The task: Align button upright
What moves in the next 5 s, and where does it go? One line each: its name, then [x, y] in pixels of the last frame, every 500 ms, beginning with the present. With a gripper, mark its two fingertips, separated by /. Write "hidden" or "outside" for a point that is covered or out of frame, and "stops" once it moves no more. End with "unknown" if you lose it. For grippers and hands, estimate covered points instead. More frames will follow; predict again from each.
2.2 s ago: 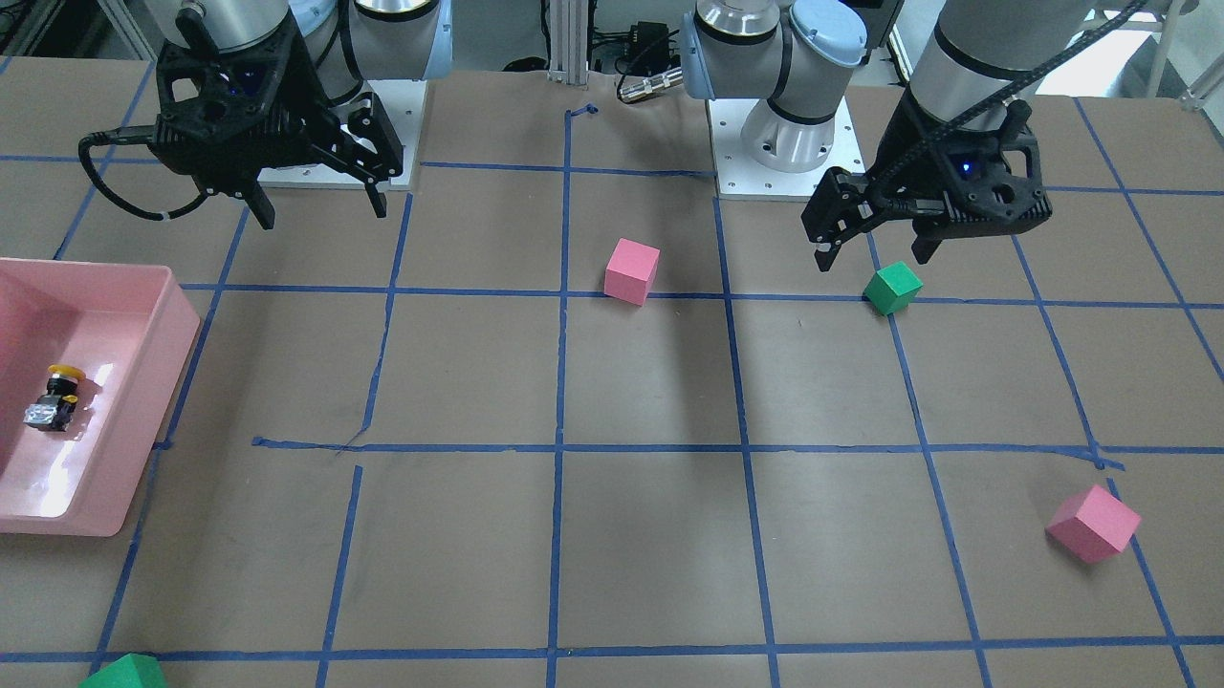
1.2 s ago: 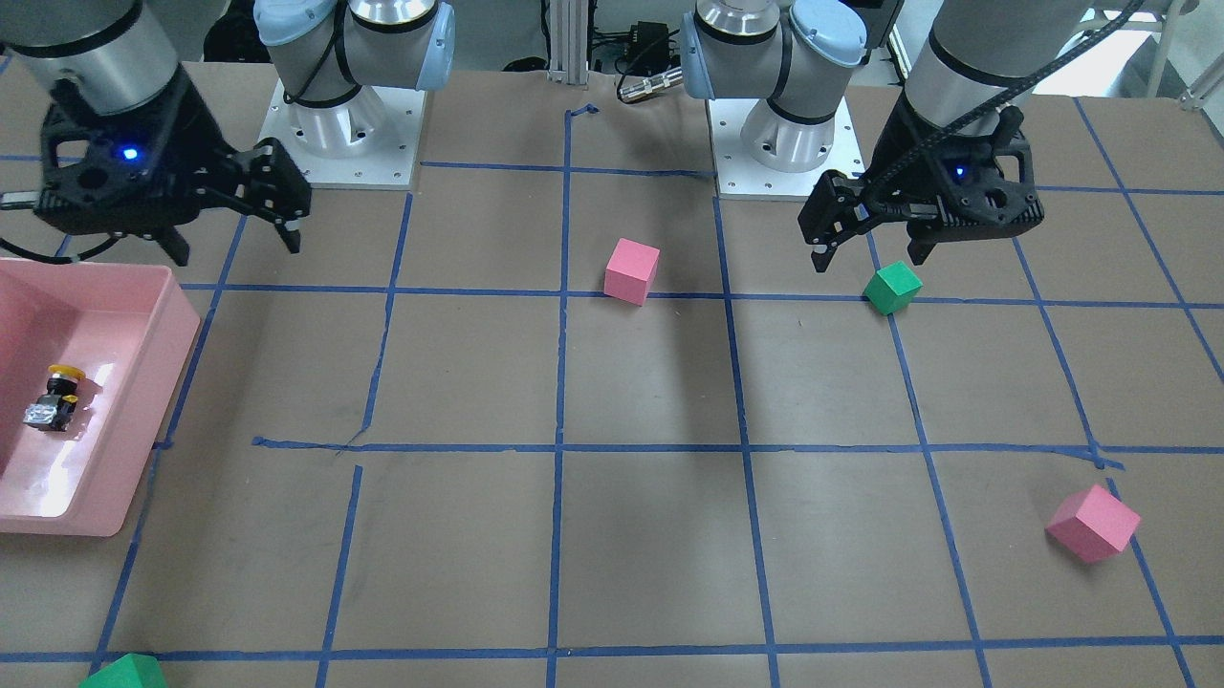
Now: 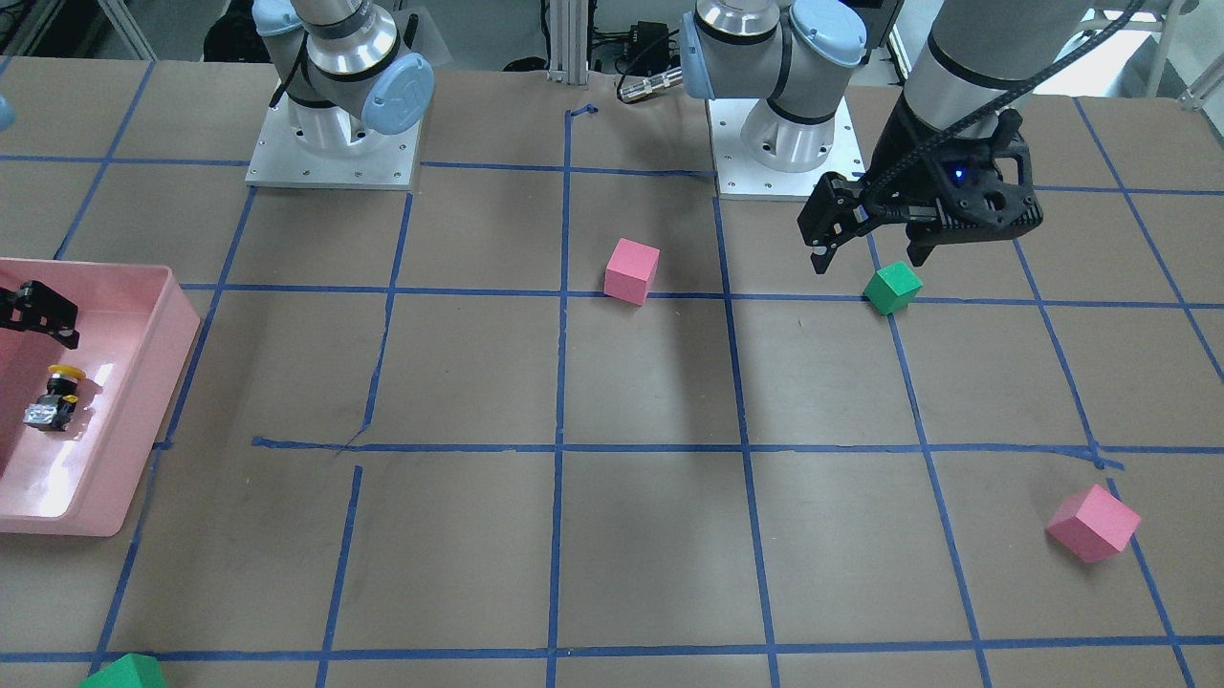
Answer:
robot's right gripper: [72, 344]/outside [86, 349]/[7, 357] [90, 357]/[13, 365] [88, 376]/[11, 381] [96, 385]/[21, 388] [100, 394]/[26, 397] [97, 397]/[22, 400] [95, 399]/[20, 403] stops

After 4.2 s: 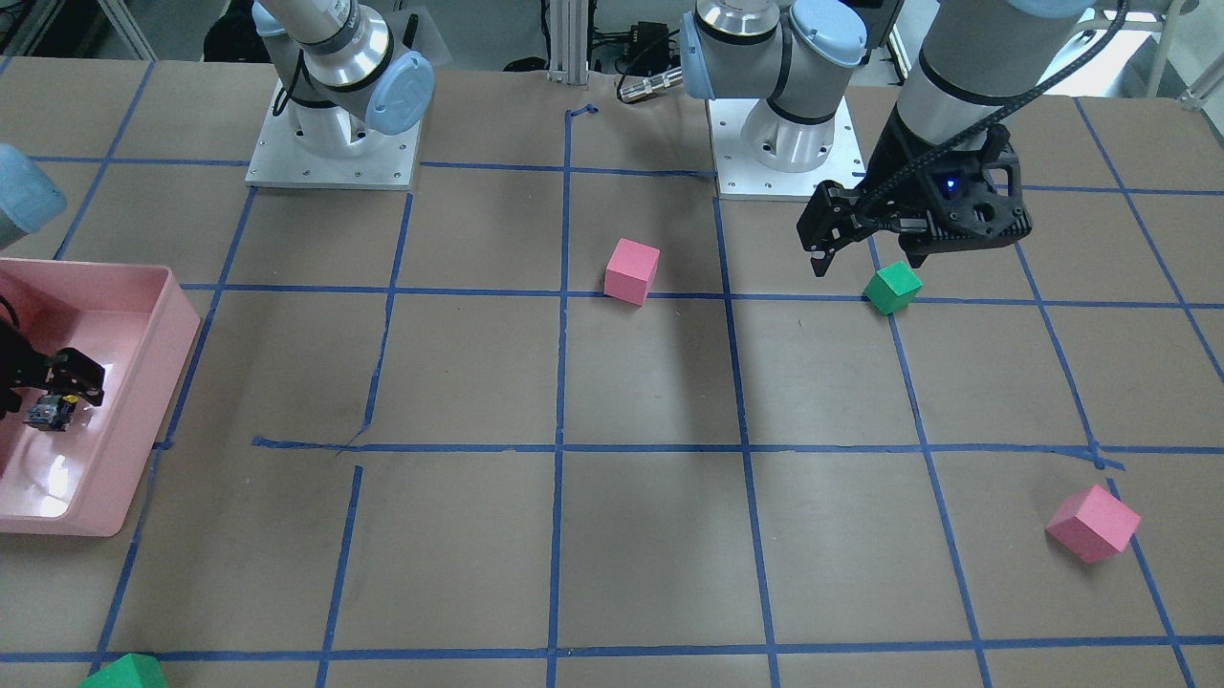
yellow-capped push button: [53, 398] [53, 398] [53, 398] [53, 398] [58, 396] [63, 394] [55, 388] [36, 377] [13, 373] [104, 380] [228, 388]
robot's right gripper: [93, 398]/[16, 403] [90, 400]/[13, 406] [91, 404]/[14, 409] [94, 411]/[18, 417] [94, 415]/[21, 421] [87, 419]/[41, 423] [78, 418]/[46, 421] [71, 413]/[37, 416] outside [79, 412]/[34, 419] [359, 427]/[320, 431]

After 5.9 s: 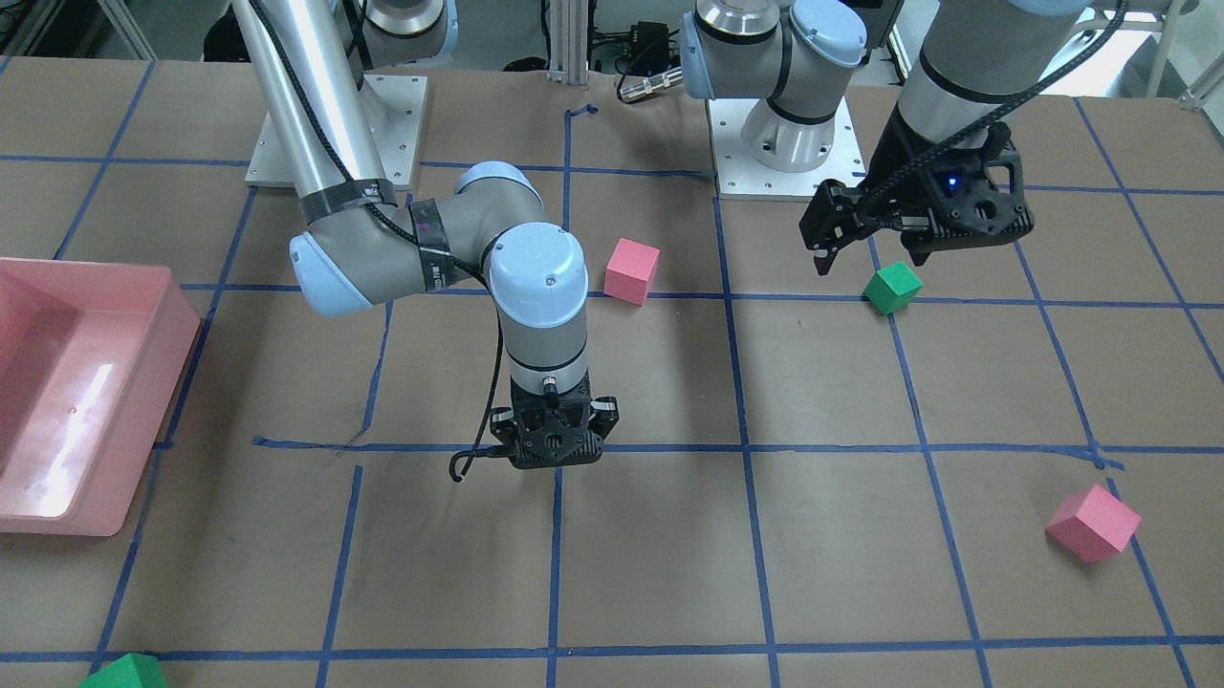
robot's left gripper: [910, 260]/[824, 270] [910, 260]/[824, 270] [910, 261]/[823, 270] [909, 261]/[823, 271] [910, 261]/[824, 271] [907, 265]/[821, 275] [837, 305]/[752, 307] [717, 342]/[638, 339] [639, 365]/[564, 365] [607, 394]/[537, 394] [601, 414]/[534, 414]
robot's right gripper: [571, 451]/[540, 455] [574, 449]/[544, 451] [576, 449]/[547, 450] [580, 447]/[544, 449] [592, 436]/[518, 442] [483, 353]/[395, 359] [356, 221]/[252, 222] [341, 187]/[233, 189] stops

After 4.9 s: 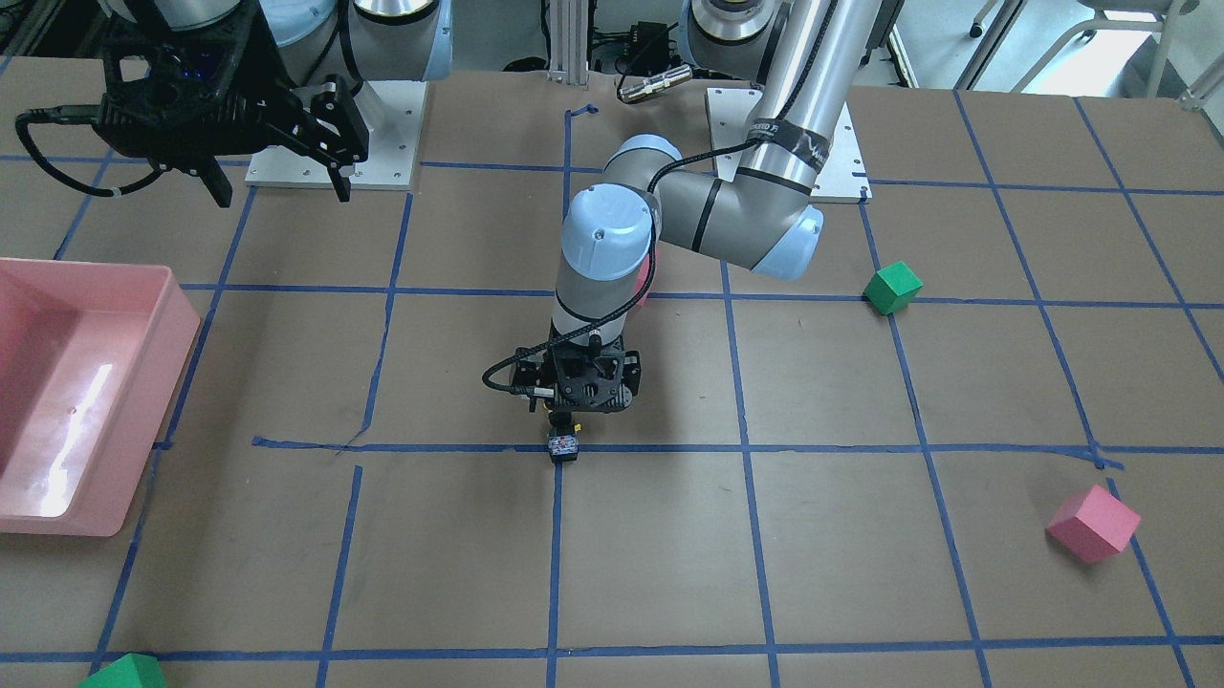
yellow-capped push button: [560, 428] [560, 428] hidden hidden hidden hidden [561, 411] [558, 399] stops
robot's left gripper: [601, 412]/[534, 412] [595, 415]/[532, 414] [572, 416]/[544, 416] [569, 409]/[541, 410] [535, 373]/[514, 381] [544, 386]/[530, 403] [553, 391]/[546, 412] [549, 380]/[543, 400] stops

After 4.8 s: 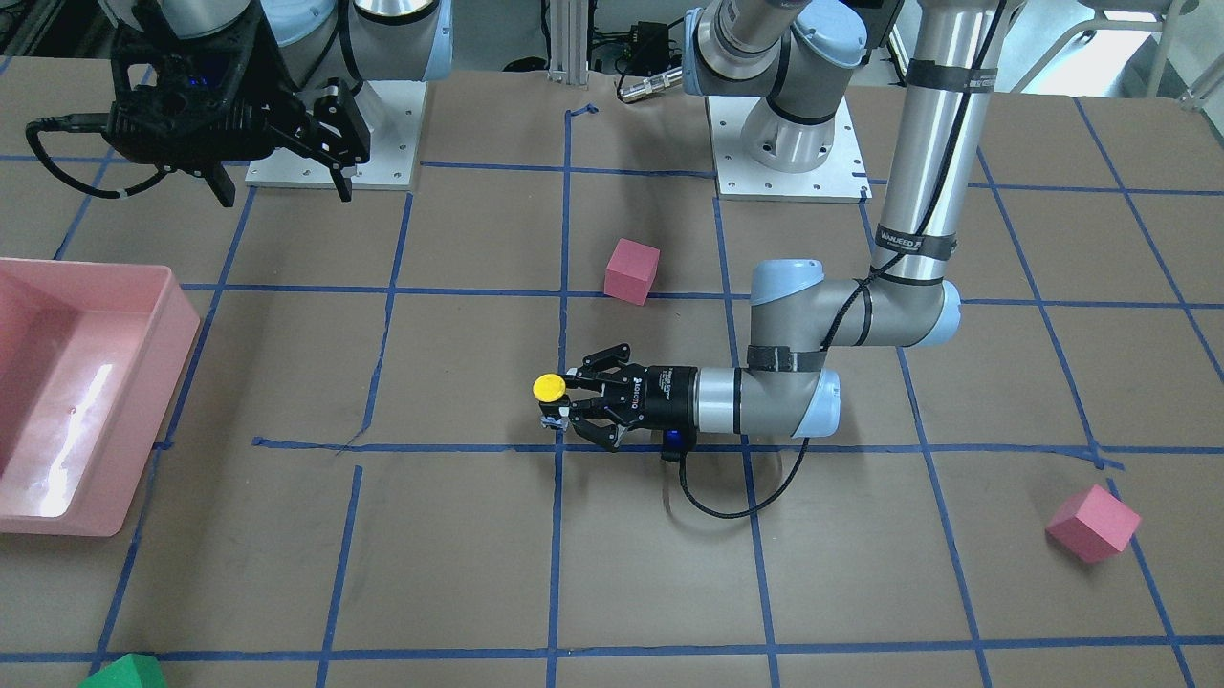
robot's left gripper: [543, 382]/[539, 404] [544, 384]/[539, 406] [545, 384]/[540, 406] [546, 383]/[540, 408] [555, 378]/[546, 420] [573, 381]/[562, 430] [603, 390]/[587, 448] [689, 413]/[661, 468] [863, 414]/[797, 440] [998, 332]/[900, 344] [969, 286]/[873, 292]
robot's right gripper: [339, 190]/[231, 195] [339, 190]/[231, 195] [339, 190]/[232, 195] [339, 190]/[232, 195] [339, 190]/[232, 195] [339, 191]/[232, 195] [339, 191]/[232, 195] [341, 190]/[233, 195] [341, 196]/[232, 202] [335, 216]/[223, 222] [334, 225]/[220, 231]

